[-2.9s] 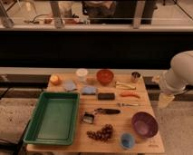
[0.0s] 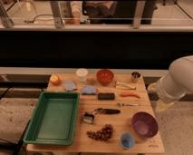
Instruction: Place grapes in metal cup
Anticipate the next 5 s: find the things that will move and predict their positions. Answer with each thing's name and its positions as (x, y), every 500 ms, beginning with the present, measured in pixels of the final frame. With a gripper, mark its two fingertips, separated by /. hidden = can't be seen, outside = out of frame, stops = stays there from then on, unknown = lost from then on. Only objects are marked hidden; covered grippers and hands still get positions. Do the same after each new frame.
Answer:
robot's right gripper: (159, 108)/(149, 87) (158, 115)/(145, 90) (157, 115)/(146, 95) (158, 123)/(141, 96) (151, 126)/(134, 99) (124, 126)/(109, 100) (109, 126)/(95, 102) (109, 135)/(94, 112) (105, 140)/(89, 118) (103, 136)/(88, 116) (104, 141)/(89, 120)

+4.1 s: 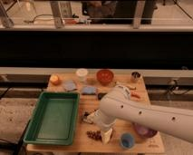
bunch of dark red grapes: (101, 134) (101, 134) (101, 134) (101, 134) (101, 134) (101, 134) (101, 134) (101, 134) (97, 132) (98, 133) (98, 129)
robot's right gripper: (105, 140)/(88, 118) (104, 135)/(88, 115) (103, 142)/(89, 121) (104, 141)/(92, 122) (113, 142)/(102, 121) (109, 143)/(98, 122) (111, 139)/(101, 120) (109, 140)/(100, 122) (102, 136)/(96, 126) (100, 129)/(100, 128) (96, 124)/(96, 123)

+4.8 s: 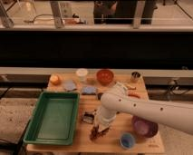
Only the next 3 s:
bunch of dark red grapes: (98, 131) (97, 125) (102, 117) (106, 111) (110, 110) (113, 110) (116, 109)
robot's right gripper: (98, 127)/(97, 125) (97, 118)/(96, 116) (103, 109)/(102, 108) (108, 102)/(107, 100) (112, 101)/(111, 99) (116, 102)/(115, 100) (117, 101)/(116, 100)

